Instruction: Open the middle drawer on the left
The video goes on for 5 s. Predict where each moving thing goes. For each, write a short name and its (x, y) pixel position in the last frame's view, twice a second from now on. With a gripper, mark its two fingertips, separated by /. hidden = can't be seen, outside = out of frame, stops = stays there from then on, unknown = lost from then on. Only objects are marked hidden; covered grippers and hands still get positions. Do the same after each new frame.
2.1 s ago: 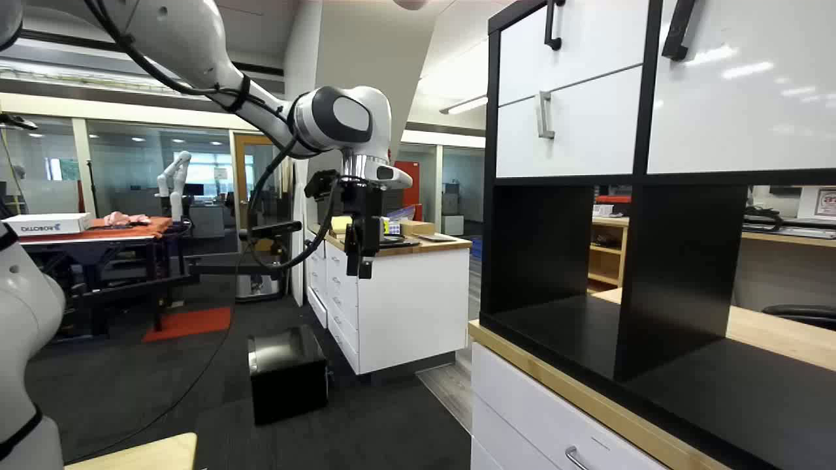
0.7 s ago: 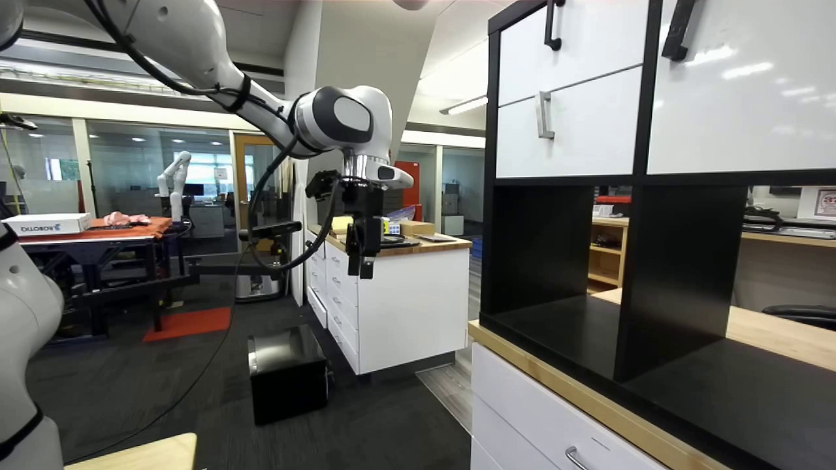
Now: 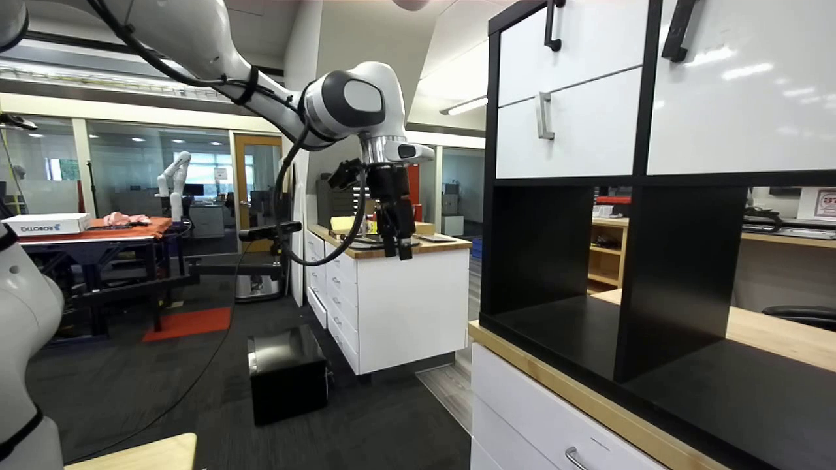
gripper: (405, 260)/(391, 257) (439, 228)/(421, 230) (464, 200)/(444, 205) (474, 179)/(453, 186) (474, 178)/(454, 186) (477, 169)/(456, 177) (492, 138)/(469, 148) (510, 116)/(485, 128) (527, 100)/(501, 116) (542, 101)/(514, 118) (545, 102)/(521, 118)

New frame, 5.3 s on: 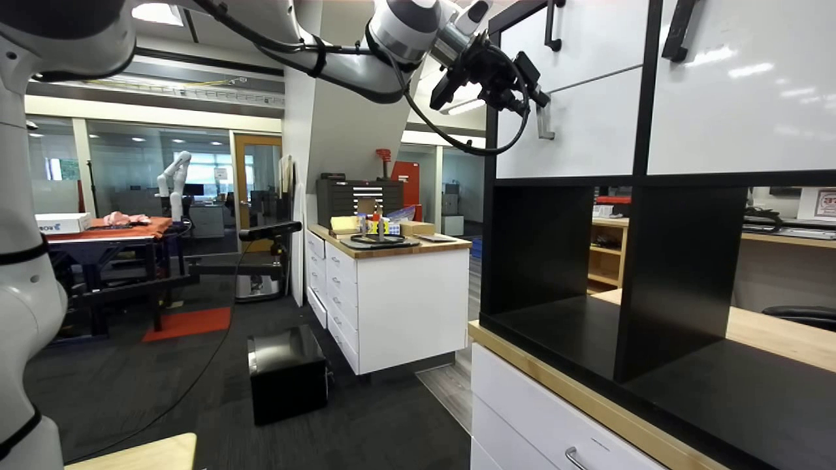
white drawer with silver handle: (570, 131) (570, 131) (570, 131) (566, 130) (563, 129) (560, 128) (549, 125) (533, 123) (519, 120) (511, 119) (511, 119)
gripper: (545, 103)/(527, 114) (541, 108)/(537, 111) (541, 108)/(537, 111) (540, 108)/(536, 111) (537, 108)/(533, 110) (524, 104)/(520, 107) (505, 101)/(502, 104) (477, 98)/(474, 100) (454, 94)/(452, 97) (437, 93)/(434, 96) (428, 85)/(421, 95)

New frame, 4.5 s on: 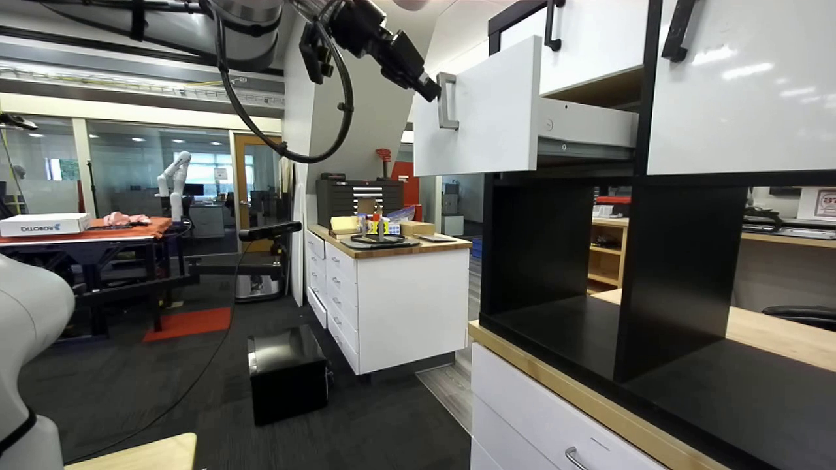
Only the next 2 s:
gripper: (438, 93)/(435, 96) (428, 86)/(422, 96) (416, 74)/(410, 91) stops

